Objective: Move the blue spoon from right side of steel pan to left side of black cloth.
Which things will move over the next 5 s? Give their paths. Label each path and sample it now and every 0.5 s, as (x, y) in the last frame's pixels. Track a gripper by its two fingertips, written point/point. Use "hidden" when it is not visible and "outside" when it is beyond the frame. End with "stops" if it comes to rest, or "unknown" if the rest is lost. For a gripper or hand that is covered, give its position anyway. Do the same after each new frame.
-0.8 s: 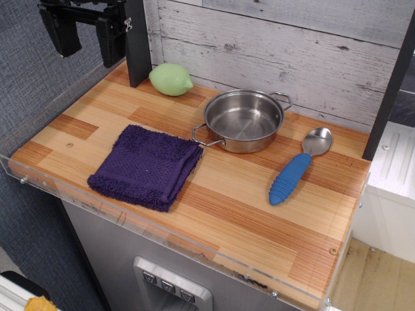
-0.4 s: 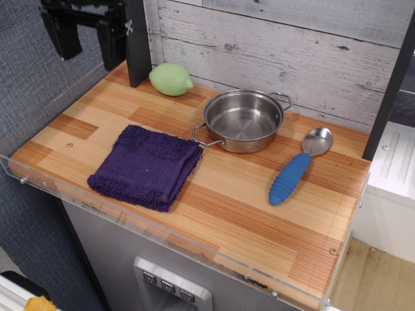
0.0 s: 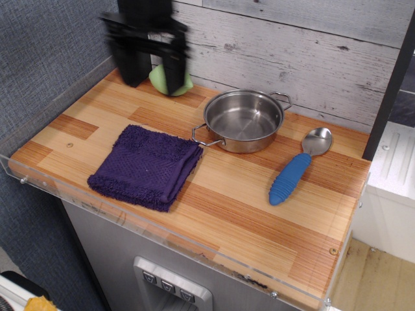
blue-handled spoon: (300, 165) (300, 165) (300, 165) (301, 163) (302, 159) (302, 156) (294, 116) (227, 78) (130, 76) (86, 85) (99, 115)
black robot gripper: (133, 84)/(174, 93) (185, 115)/(228, 130) (238, 147)/(281, 167) (263, 161)/(303, 182) (269, 164)/(303, 181) (276, 166)/(304, 180) (270, 129)/(294, 141) (202, 89)/(225, 100) (105, 86)/(125, 97) (60, 95)/(78, 105) (75, 122)/(92, 133)

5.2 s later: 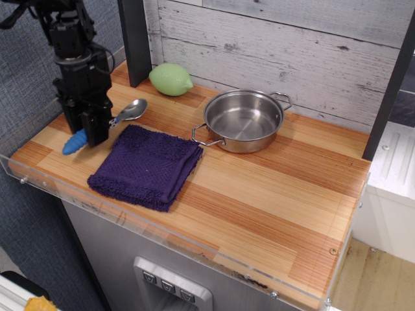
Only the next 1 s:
blue-handled spoon: (104, 127) (100, 134) (100, 135)
black robot gripper: (80, 133)/(97, 144) (75, 141)/(96, 151) (74, 108)/(109, 123)

